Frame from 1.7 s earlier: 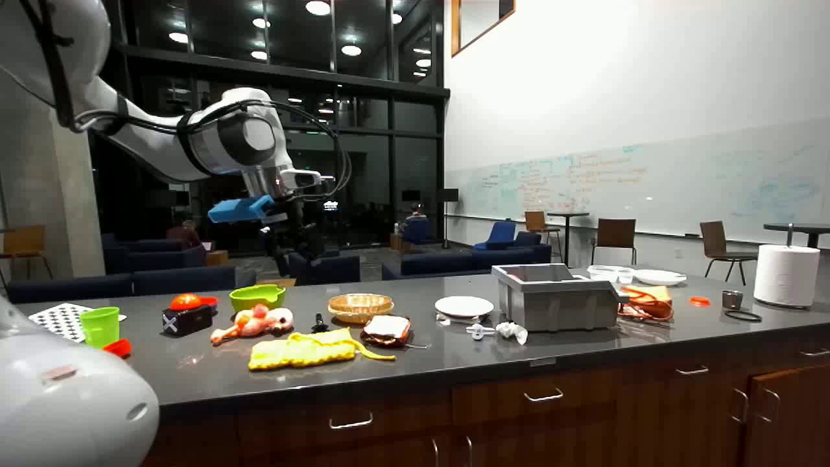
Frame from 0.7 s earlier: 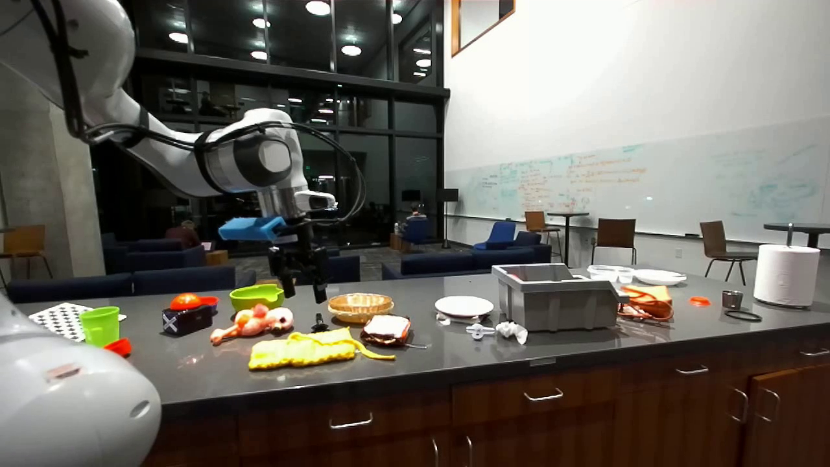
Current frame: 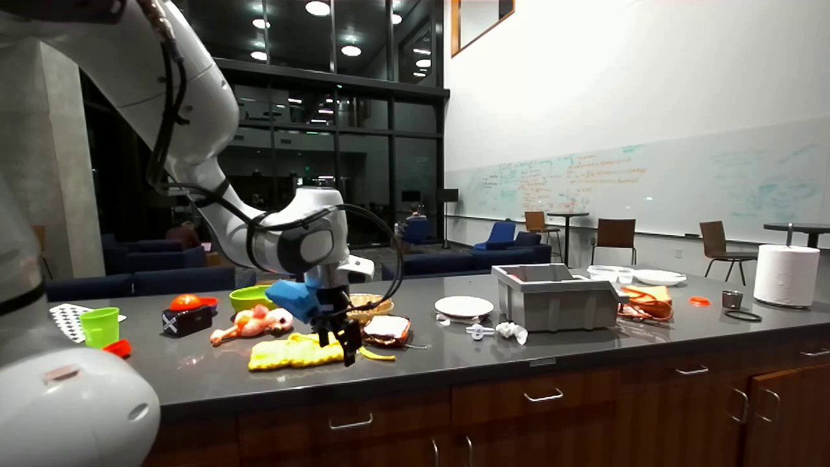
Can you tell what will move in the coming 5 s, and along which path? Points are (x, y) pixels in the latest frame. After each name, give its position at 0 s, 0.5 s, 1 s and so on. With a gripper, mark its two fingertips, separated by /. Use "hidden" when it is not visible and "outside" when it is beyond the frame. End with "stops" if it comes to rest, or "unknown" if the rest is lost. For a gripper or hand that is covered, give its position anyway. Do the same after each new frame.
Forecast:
gripper: (350, 363)/(326, 346) (351, 373)/(328, 355) (349, 391)/(328, 370) (356, 424)/(342, 391) (360, 425)/(356, 385) (356, 434)/(360, 392) (355, 435)/(359, 392) (359, 437)/(360, 394) (358, 460)/(355, 416) (356, 465)/(350, 423) (353, 456)/(345, 418)

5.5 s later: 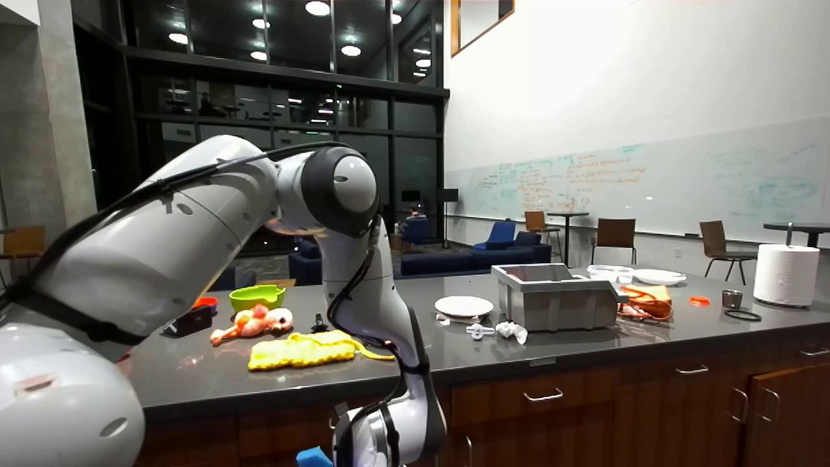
wooden drawer with metal handle: (348, 423) (348, 423) (348, 423) (348, 423) (348, 423) (348, 423) (348, 425) (348, 431) (349, 437) (351, 441) (351, 445)
gripper: (348, 447)/(339, 411) (347, 441)/(337, 406) (346, 435)/(338, 406) (343, 427)/(340, 417) (343, 427)/(342, 421) (343, 427)/(342, 421) (344, 433)/(342, 427) (345, 444)/(344, 438) (356, 460)/(355, 453) outside/(358, 464) outside

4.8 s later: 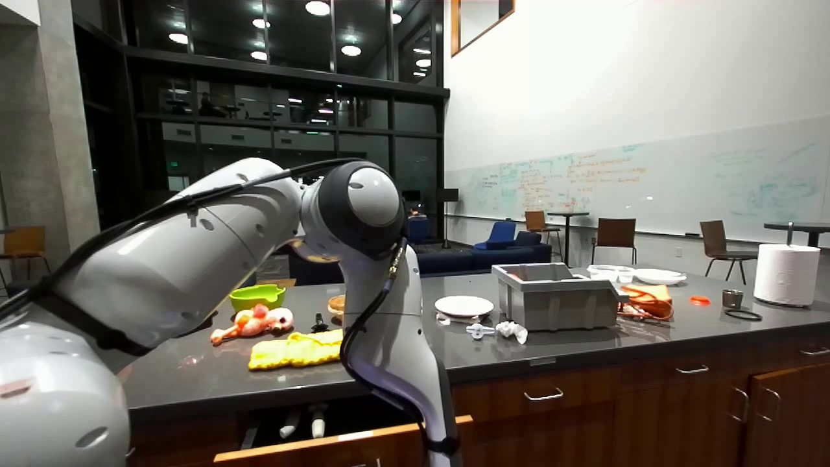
gripper: outside outside outside outside outside outside/(374, 460) outside/(380, 463) outside/(387, 436) (452, 395)/(415, 377) (465, 372)/(427, 358) (458, 389)/(418, 378)

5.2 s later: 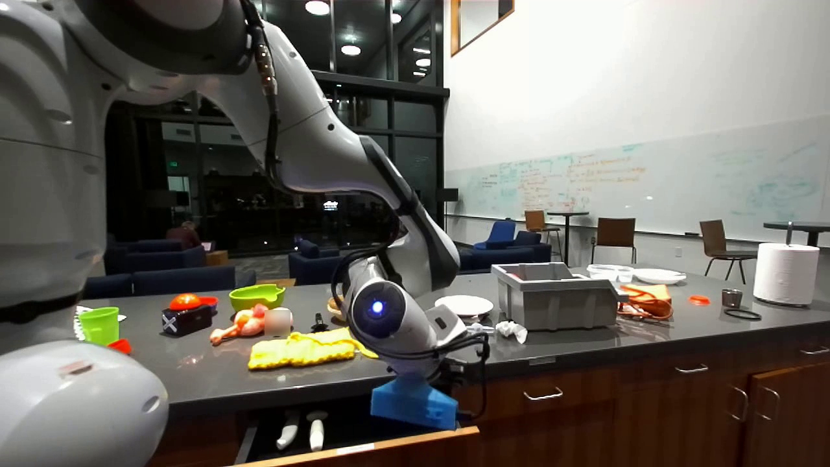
gripper: (460, 383)/(419, 377) (445, 344)/(406, 350) (416, 326)/(381, 337) (399, 315)/(366, 327) (400, 317)/(366, 329) (383, 331)/(348, 333) (378, 318)/(344, 313) (388, 307)/(357, 300) (395, 311)/(366, 303) (403, 319)/(374, 311) (403, 320)/(374, 312)

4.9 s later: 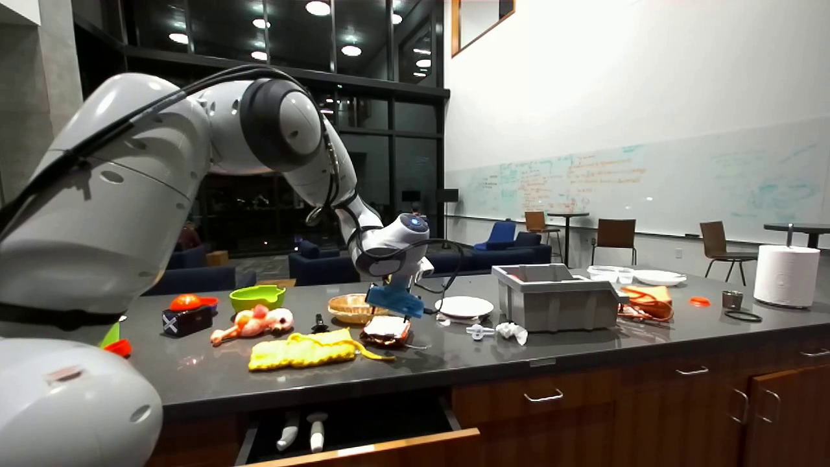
gripper: (403, 320)/(374, 312) (401, 321)/(373, 313) (402, 326)/(373, 319) (407, 328)/(378, 322) (415, 334)/(387, 326) (415, 331)/(388, 322) (416, 333)/(389, 322) (411, 339)/(385, 326) stops

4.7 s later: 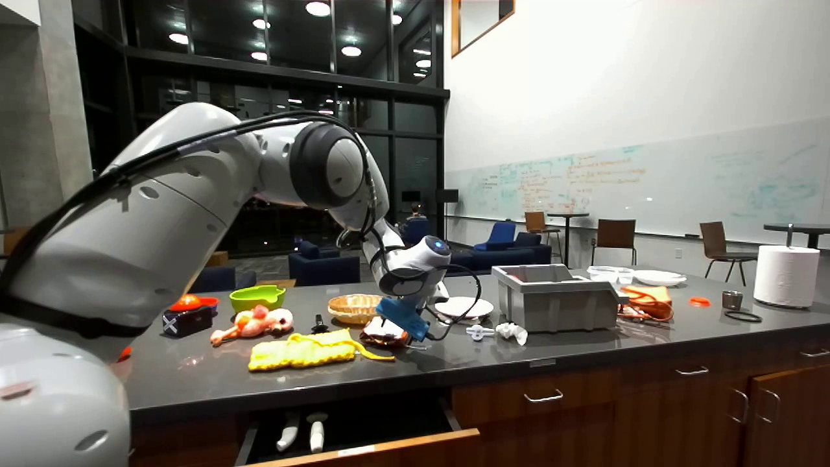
plush toy sandwich: (386, 331) (386, 331) (384, 330) (382, 329) (383, 327) (387, 325) (391, 322) (394, 318) (401, 314) (411, 312) (418, 314)
gripper: (409, 341)/(384, 325) (402, 344)/(378, 327) (393, 342)/(382, 334) (387, 335)/(386, 335) (388, 332)/(388, 332) (393, 329)/(393, 329) (400, 322)/(399, 321) (397, 306)/(397, 306) (396, 289)/(396, 289) (409, 281)/(409, 281) (414, 285)/(413, 285)

